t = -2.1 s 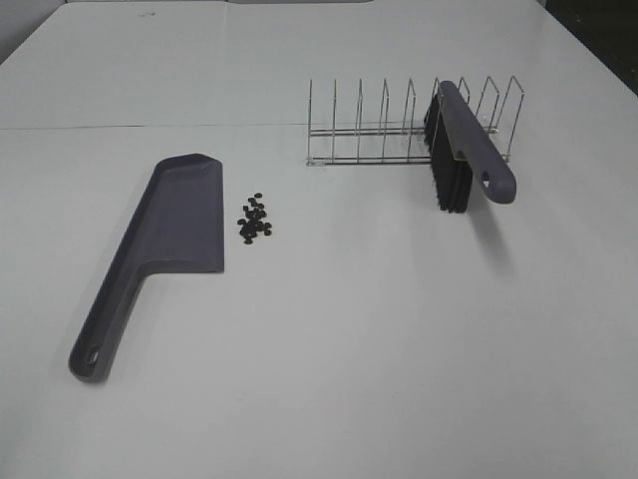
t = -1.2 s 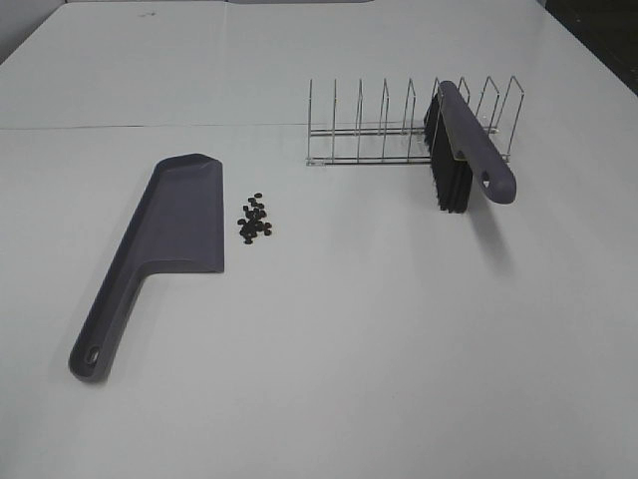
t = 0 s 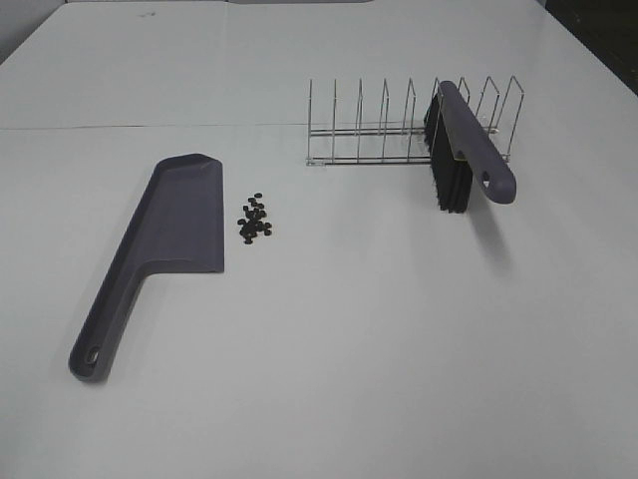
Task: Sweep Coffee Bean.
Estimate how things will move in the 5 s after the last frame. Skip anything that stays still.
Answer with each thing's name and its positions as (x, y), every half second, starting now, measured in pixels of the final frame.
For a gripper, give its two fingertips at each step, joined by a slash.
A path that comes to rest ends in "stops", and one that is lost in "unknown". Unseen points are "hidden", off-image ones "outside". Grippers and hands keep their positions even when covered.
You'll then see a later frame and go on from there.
left gripper: outside outside outside outside outside outside outside outside outside (57, 311)/(129, 306) (86, 318)/(153, 318)

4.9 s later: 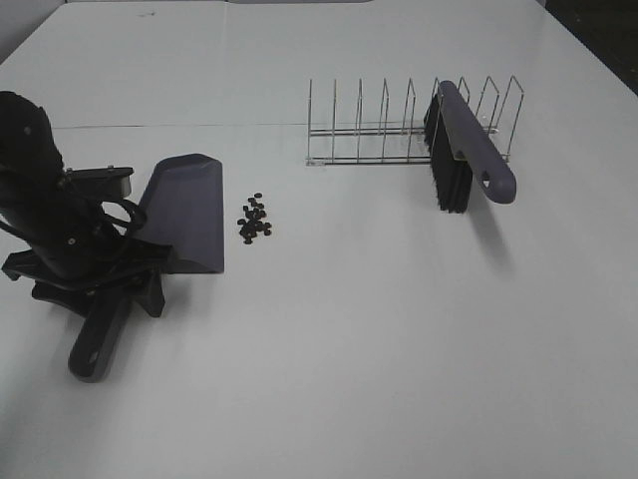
purple-gray dustpan: (161, 246) (169, 253) (139, 255) (121, 220) (120, 223) (120, 221) (122, 217) (124, 213) (125, 211) stops
left gripper: (82, 316)/(158, 316) (100, 321)/(139, 322) (66, 321)/(104, 323) (38, 290)/(80, 293) (36, 291)/(78, 294) (37, 290)/(79, 293) (39, 286)/(81, 289) (42, 283)/(83, 286) (44, 281)/(85, 285) stops
right gripper: outside outside outside outside outside outside outside outside outside (463, 79)/(518, 75) (457, 113)/(503, 111)

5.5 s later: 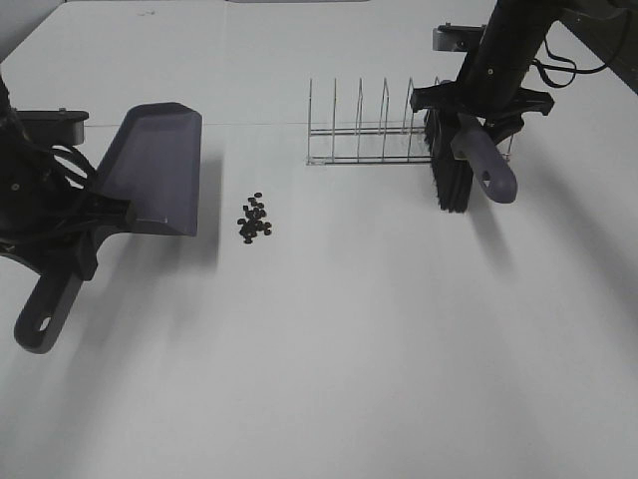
purple-gray dustpan: (128, 207) (128, 206) (128, 205) (127, 211) (124, 231) (126, 255) (135, 277) stops
purple-gray brush with black bristles: (466, 149) (477, 126) (488, 103) (478, 96) (427, 120) (396, 157) (395, 208) (357, 241) (283, 264) (224, 254) (193, 191)
pile of dark coffee beans: (254, 220) (254, 220) (254, 220) (254, 220) (254, 220) (254, 220) (254, 220) (254, 220) hidden hidden (139, 258)
left gripper: (48, 276)/(88, 280) (48, 276)/(88, 280) (49, 276)/(88, 279) (47, 281)/(87, 285) (40, 299)/(81, 303) (41, 323)/(82, 327) (53, 347)/(92, 351) (57, 350)/(96, 354) stops
right gripper: (452, 146)/(489, 144) (460, 126)/(499, 123) (469, 107)/(509, 102) (457, 103)/(498, 96) (403, 132)/(445, 121) (371, 170)/(412, 157) (372, 217)/(408, 205) (333, 248)/(367, 236) (257, 275)/(291, 262) (197, 266)/(236, 251) (172, 202)/(214, 188)

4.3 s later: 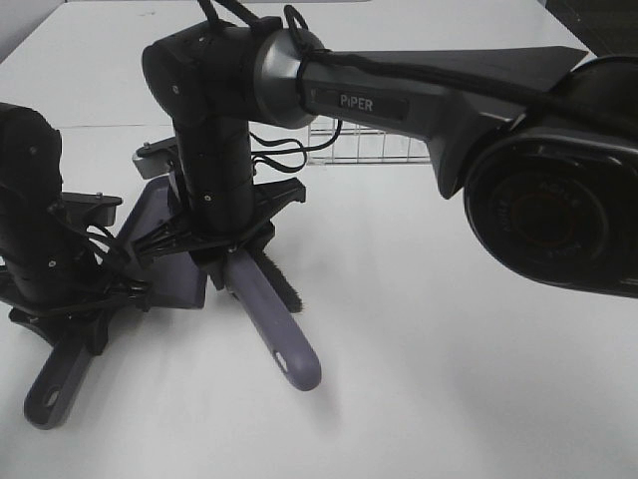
purple-gray brush with black bristles: (249, 276) (195, 228) (211, 136) (340, 54) (409, 86) (459, 147) (500, 197) (483, 180) (493, 177) (500, 183) (507, 189)
right gripper: (219, 289)/(256, 274) (172, 240)/(213, 225) (191, 148)/(233, 133) (306, 52)/(352, 39) (376, 85)/(421, 73) (430, 151)/(473, 138) (475, 205)/(516, 193) (461, 187)/(498, 177) (470, 185)/(508, 175) (477, 191)/(515, 180) (484, 197)/(521, 185)

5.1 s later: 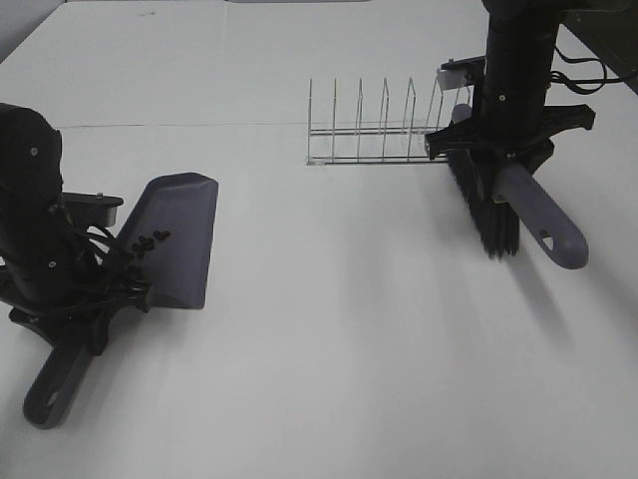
purple-gray dustpan: (139, 278) (139, 278) (139, 278) (145, 275) (166, 266) (187, 256) (199, 252) stops
purple-gray brush with black bristles: (508, 190) (496, 176) (483, 162) (473, 153) (469, 152) (465, 152) stops
pile of dark coffee beans: (139, 258) (139, 258) (139, 258) (145, 256) (164, 248) (183, 241) (194, 239) stops
left gripper: (57, 350)/(96, 354) (57, 350)/(96, 354) (57, 350)/(96, 354) (65, 347)/(105, 350) (90, 336)/(129, 339) (114, 324)/(152, 328) (130, 319)/(169, 322) (100, 291)/(163, 297) (37, 250)/(91, 257) outside outside
right gripper: (484, 198)/(522, 186) (474, 183)/(510, 174) (463, 169)/(498, 162) (453, 149)/(492, 143) (445, 115)/(501, 112) (437, 82)/(510, 81) (443, 81)/(526, 79) (492, 123)/(586, 118) outside outside outside

